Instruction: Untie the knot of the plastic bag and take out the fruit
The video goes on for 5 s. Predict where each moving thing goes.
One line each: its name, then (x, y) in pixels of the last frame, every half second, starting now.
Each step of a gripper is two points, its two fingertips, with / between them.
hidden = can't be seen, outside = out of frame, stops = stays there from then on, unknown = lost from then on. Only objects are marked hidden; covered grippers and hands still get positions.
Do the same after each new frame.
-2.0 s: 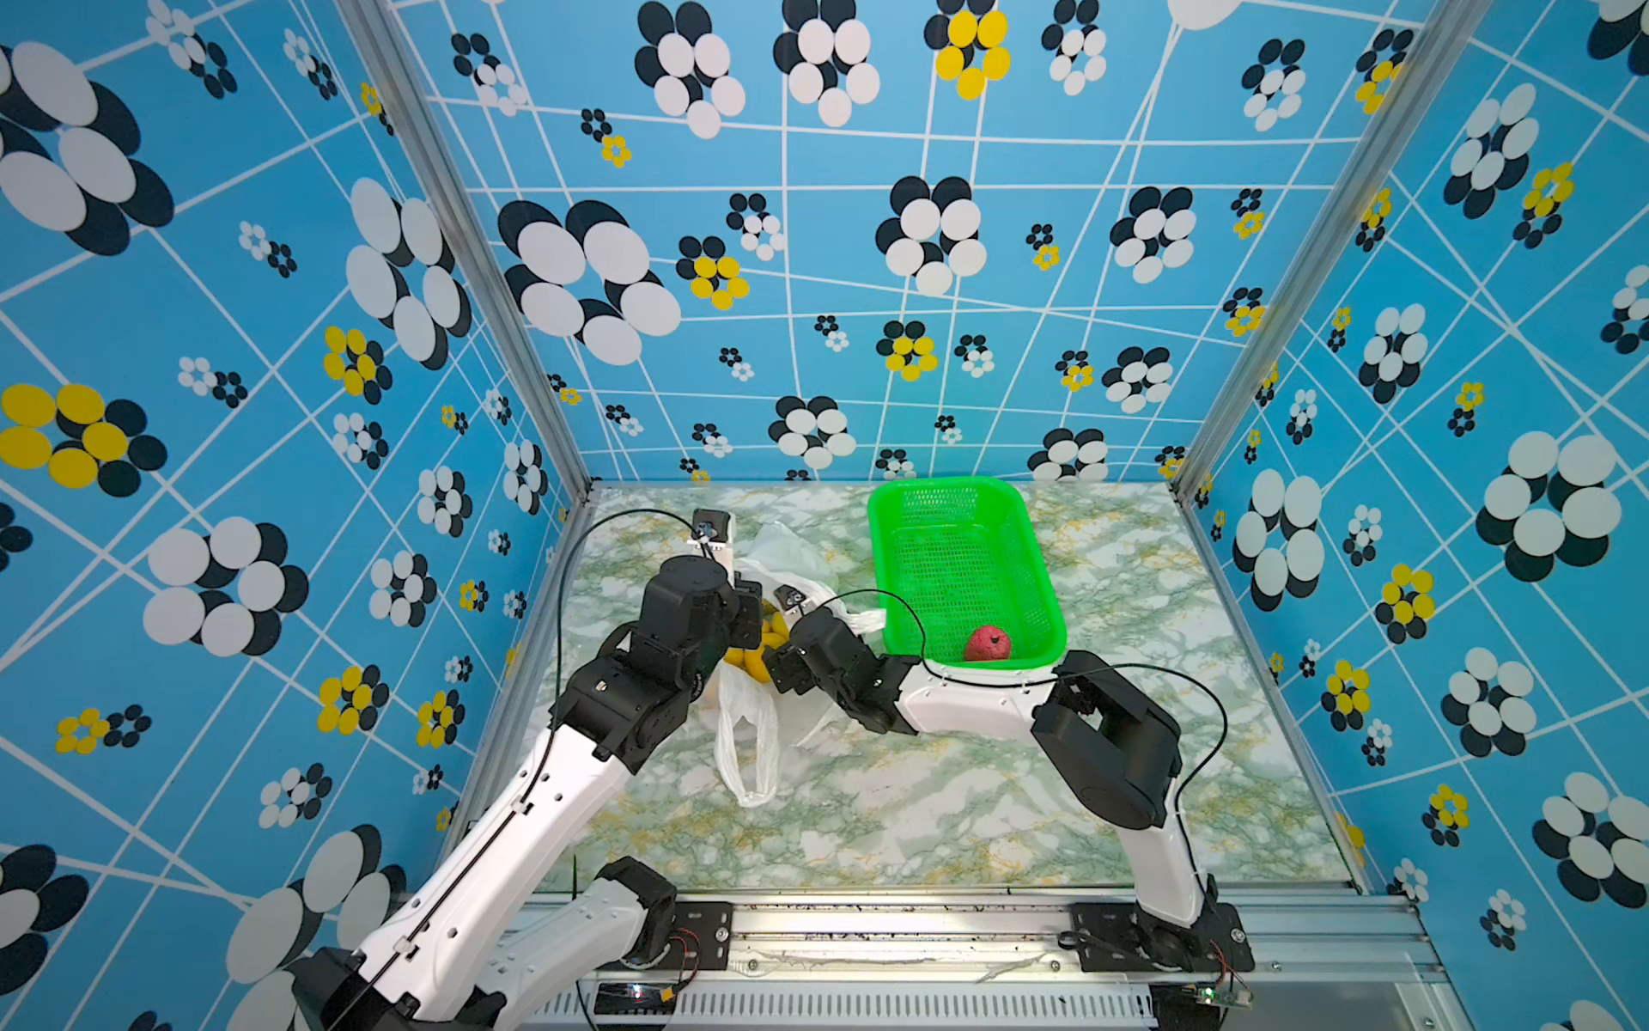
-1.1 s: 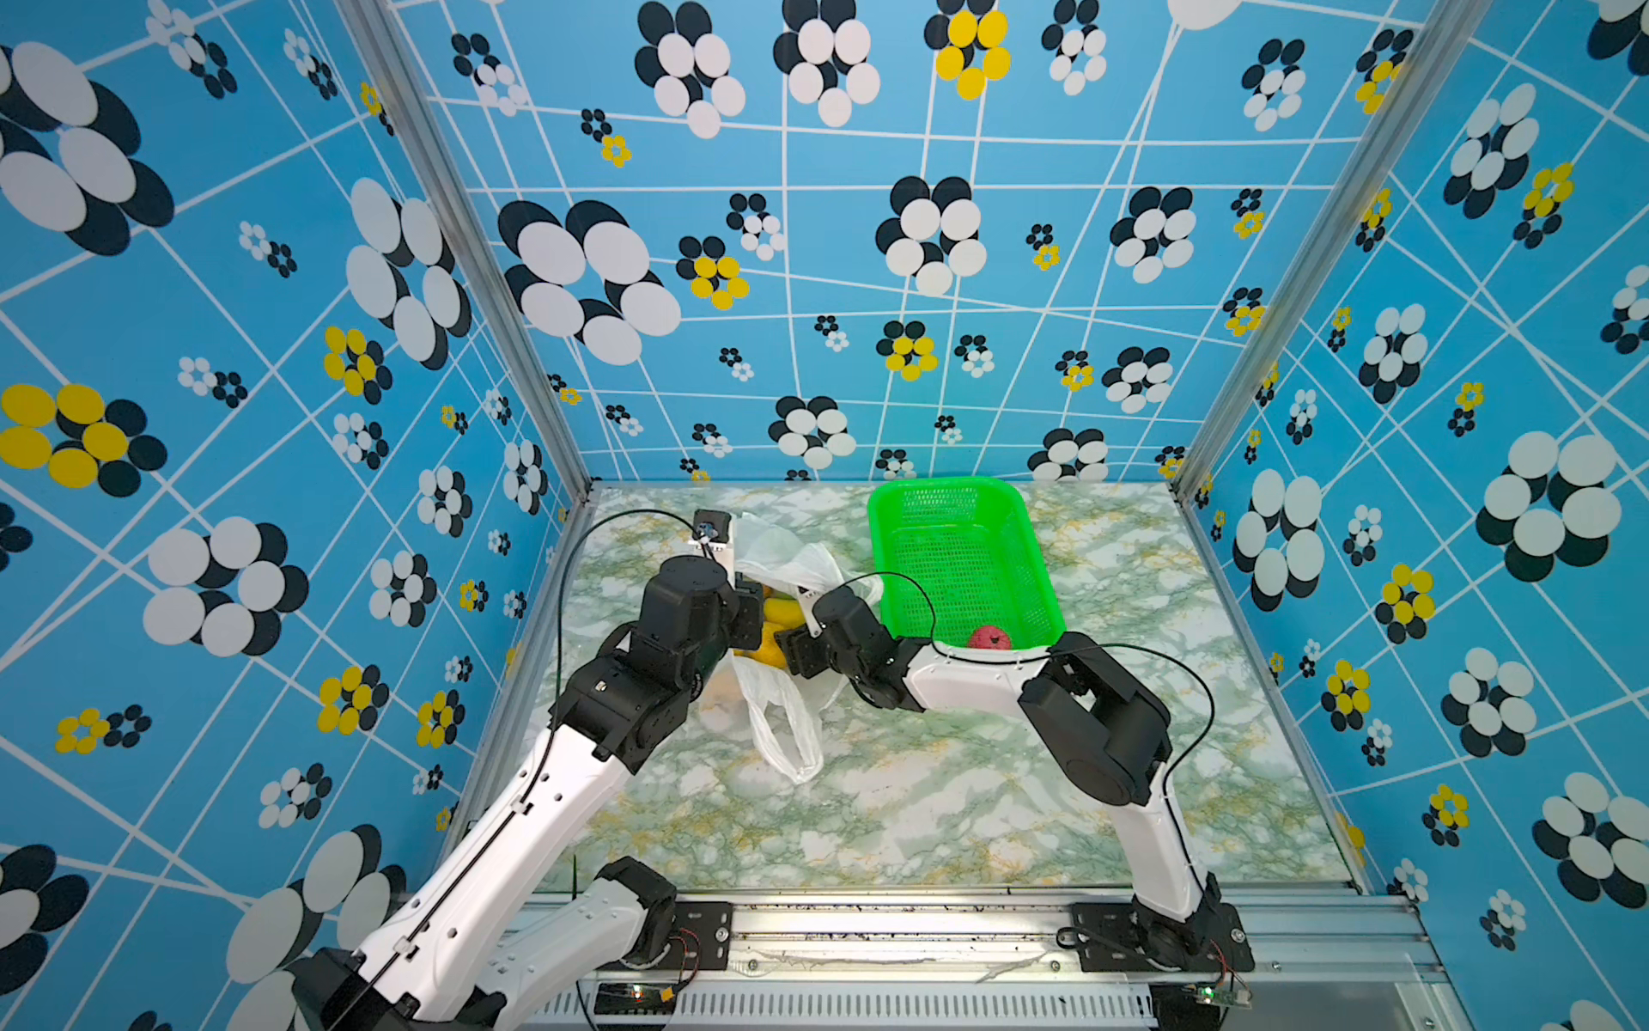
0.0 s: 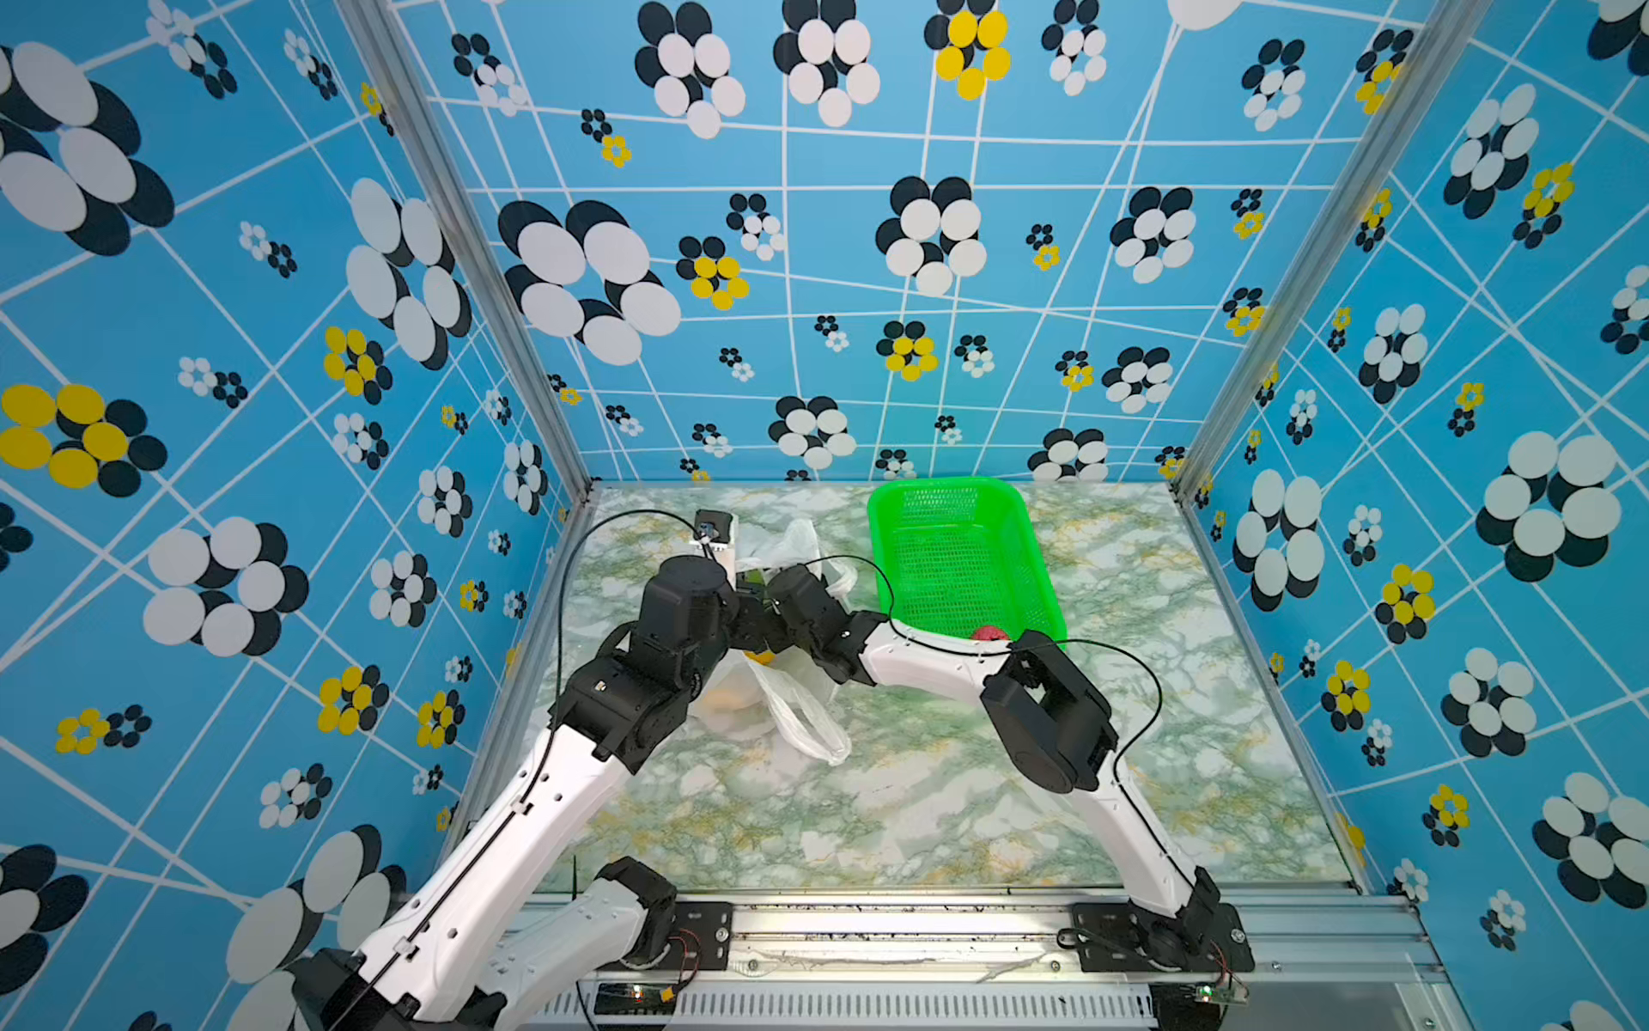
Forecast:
round yellow fruit: hidden hidden (783, 652) hidden hidden hidden hidden hidden (821, 670) (908, 642) (1011, 589)
green fruit: (758, 585) (768, 596) (796, 626) stops
robot's right gripper: (747, 615)/(798, 588) (768, 641)/(808, 617) (703, 730)/(739, 696) (740, 682)/(793, 649) (753, 678)/(798, 649) (759, 692)/(793, 668) (752, 711)/(787, 685) (759, 716)/(790, 694) (786, 683)/(819, 658) (885, 637)/(923, 614) (992, 577)/(1033, 576)

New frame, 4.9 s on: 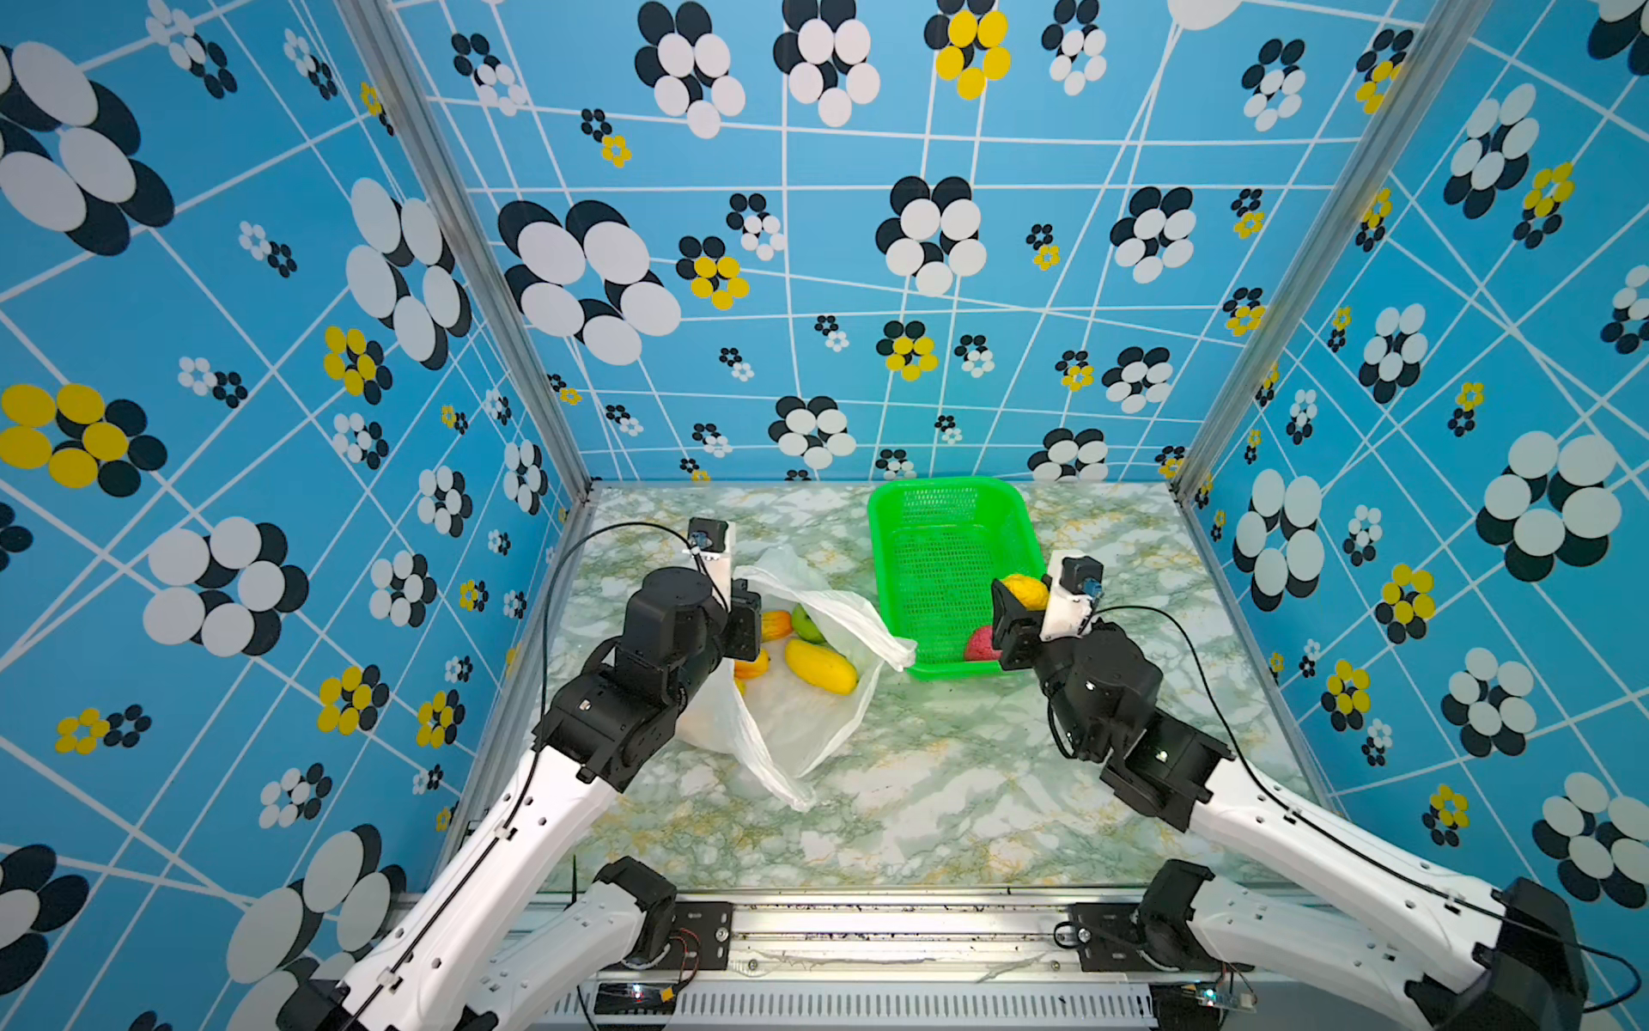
round yellow fruit: (1023, 595) (980, 606) (948, 644) stops
robot's right gripper: (995, 583)/(1037, 580) (952, 566)/(986, 566) (922, 622)/(954, 619) (926, 616)/(975, 610) (889, 682)/(921, 647) (803, 746)/(819, 705) (780, 722)/(802, 690) (779, 683)/(823, 643) (790, 679)/(829, 645) (793, 681)/(809, 665) (811, 682)/(825, 668)

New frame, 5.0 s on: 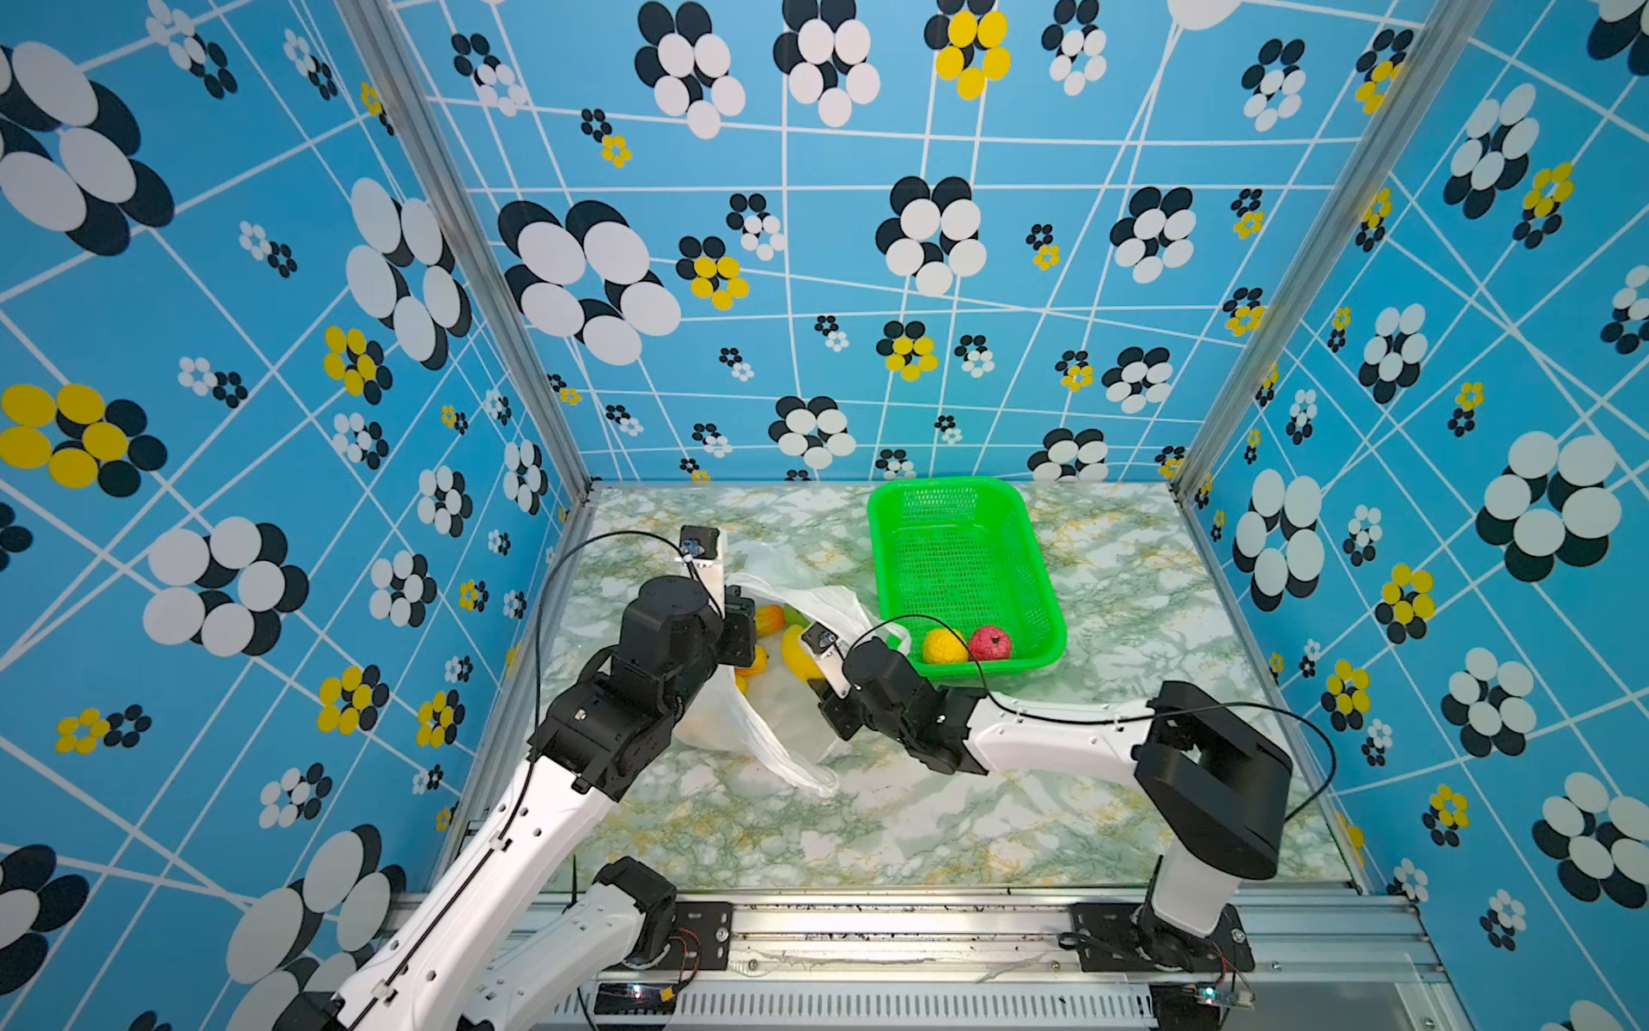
plump yellow mango: (807, 655) (840, 652) (940, 606) (1002, 570) (1003, 587) (1004, 605) (1005, 619) stops
robot's right gripper: (811, 682)/(825, 668) (841, 676)/(855, 662) (936, 631)/(952, 622) (995, 588)/(1011, 587) (997, 611)/(1016, 609) (991, 617)/(1028, 614) (957, 639)/(983, 626) (833, 748)/(840, 731) (736, 740)/(749, 719) (661, 757)/(690, 718) (694, 731)/(744, 686)

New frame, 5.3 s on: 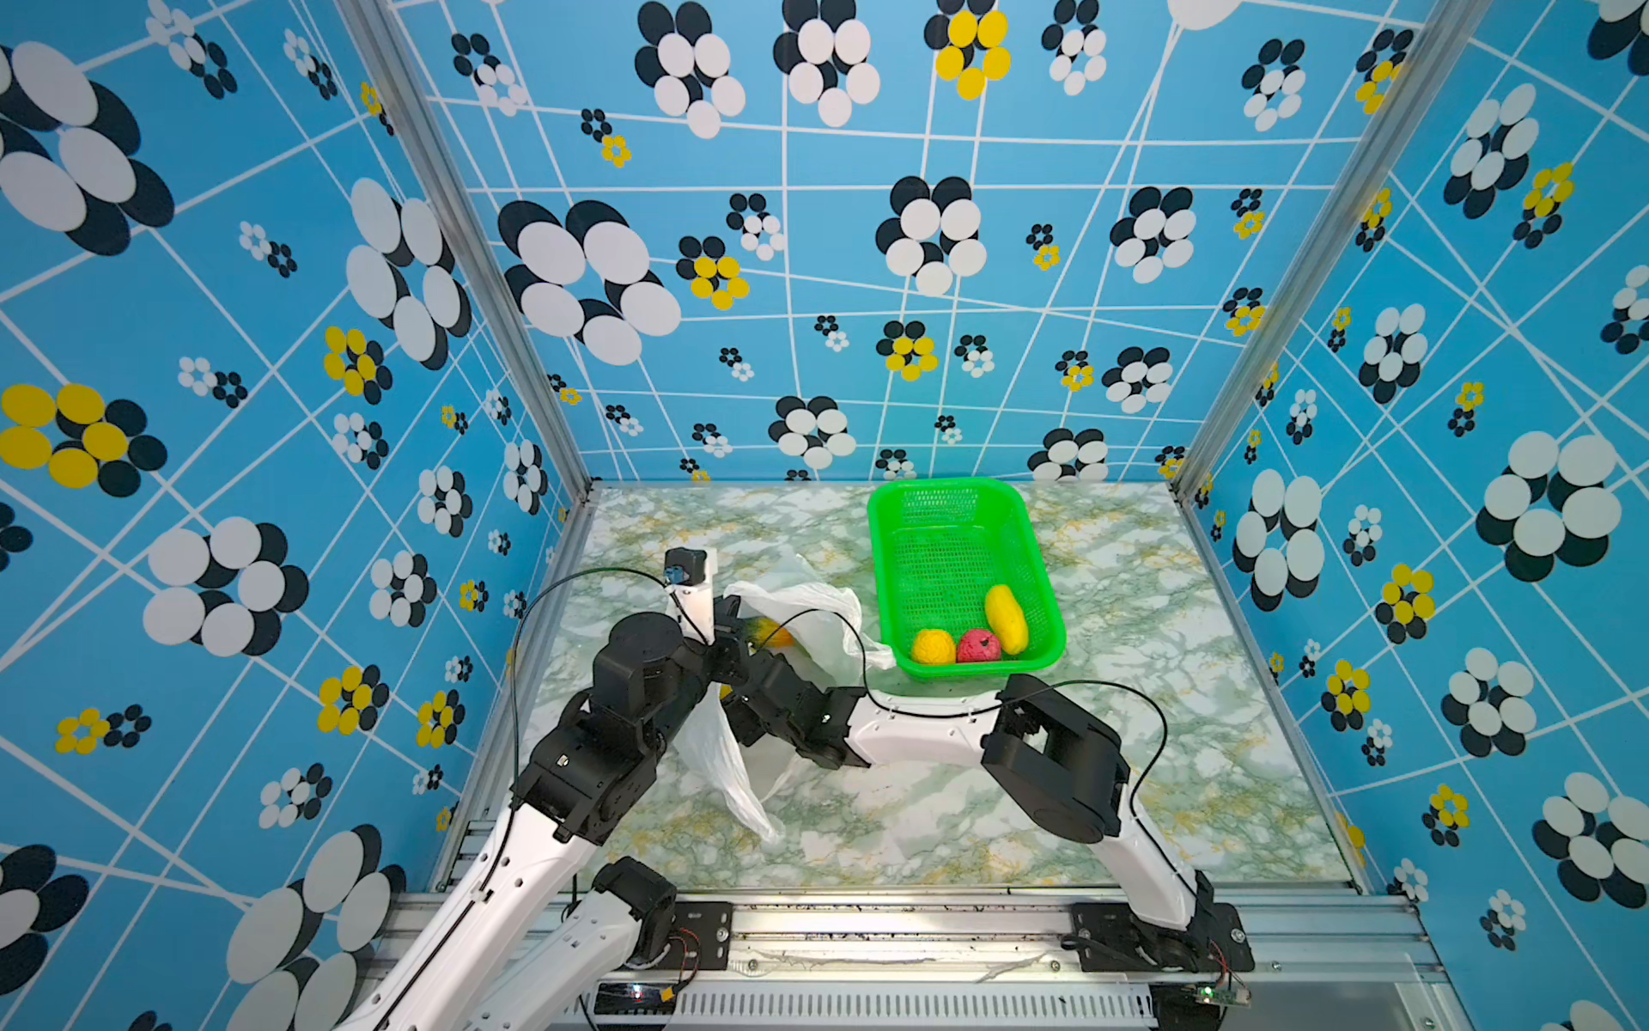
long yellow mango: (727, 683) hidden hidden hidden (782, 668) (837, 668) (926, 602) (966, 566) (960, 556) (954, 569) (953, 579)
robot's right gripper: (709, 706)/(753, 672) (683, 716)/(727, 685) (704, 702)/(730, 686) (745, 702)/(764, 689) (759, 692)/(776, 679) (825, 713)/(839, 693) (918, 638)/(936, 627) (983, 581)/(999, 582) (957, 577)/(971, 579) (947, 580)/(973, 584) (958, 581)/(999, 586)

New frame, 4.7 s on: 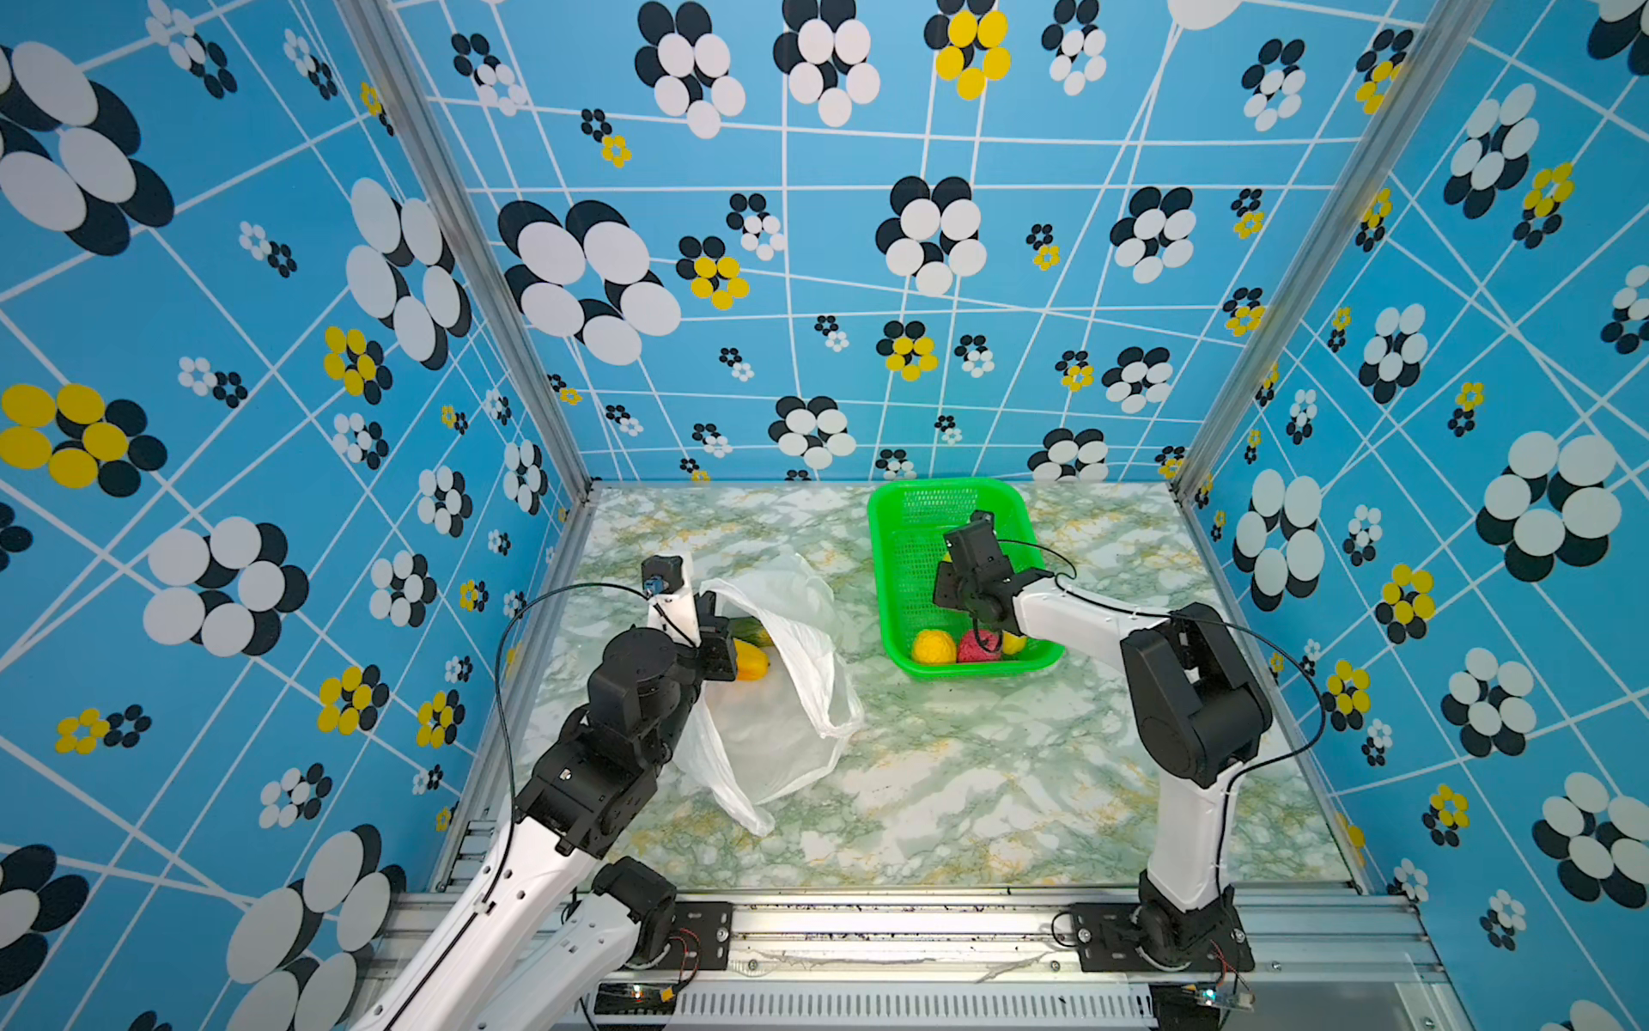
oblong orange-yellow fruit: (745, 657) (750, 655) (750, 655) (750, 655) (750, 655) (750, 655) hidden hidden (750, 634) stops
robot's right gripper: (941, 580)/(975, 585) (950, 577)/(993, 575) (835, 738)/(857, 697) (769, 730)/(783, 708) (747, 694)/(760, 680) (735, 688)/(773, 657) (718, 680)/(766, 646) (690, 753)/(731, 702) (678, 687)/(727, 645) (696, 676)/(737, 642) (725, 682)/(743, 667)

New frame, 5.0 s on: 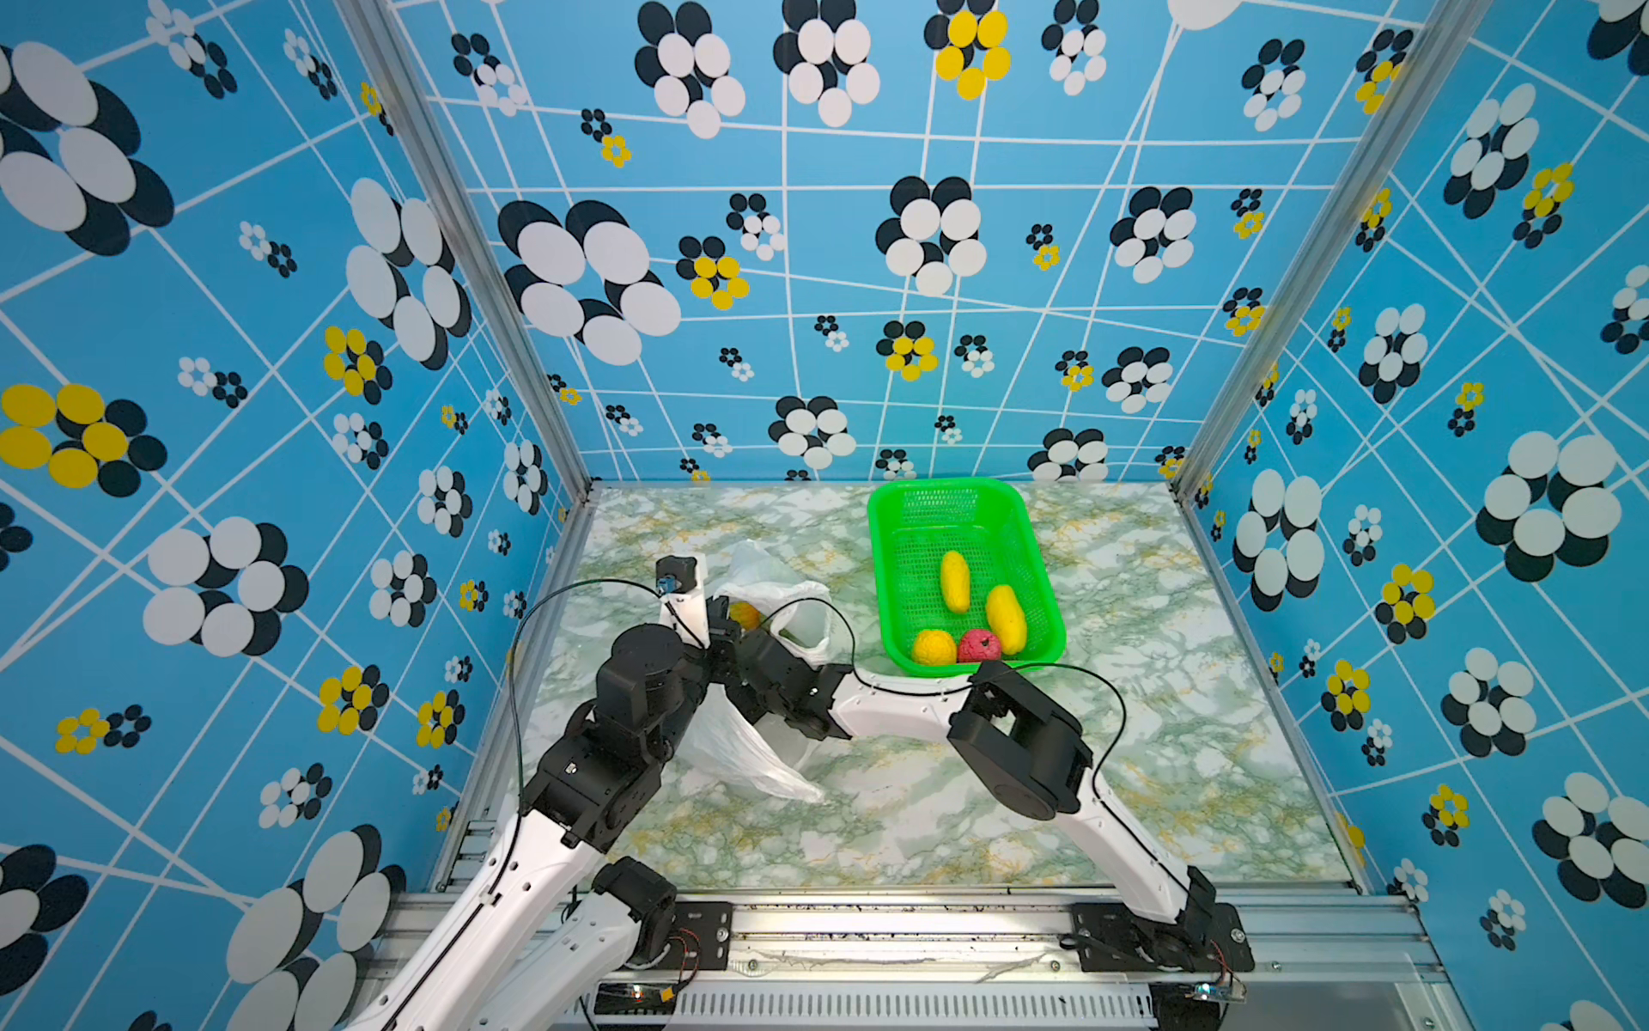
oblong orange-yellow fruit: (747, 629) (758, 642) (837, 640) (896, 612) (943, 567) (924, 562) (904, 557) stops
robot's right gripper: (725, 682)/(743, 667) (753, 691)/(770, 674) (835, 672)/(854, 656) (938, 602)/(961, 597) (944, 592)/(964, 592) (931, 580)/(955, 581) (927, 581)/(956, 582) (907, 599)/(941, 592) (820, 707)/(834, 686) (749, 712)/(762, 697) (677, 716)/(705, 694)

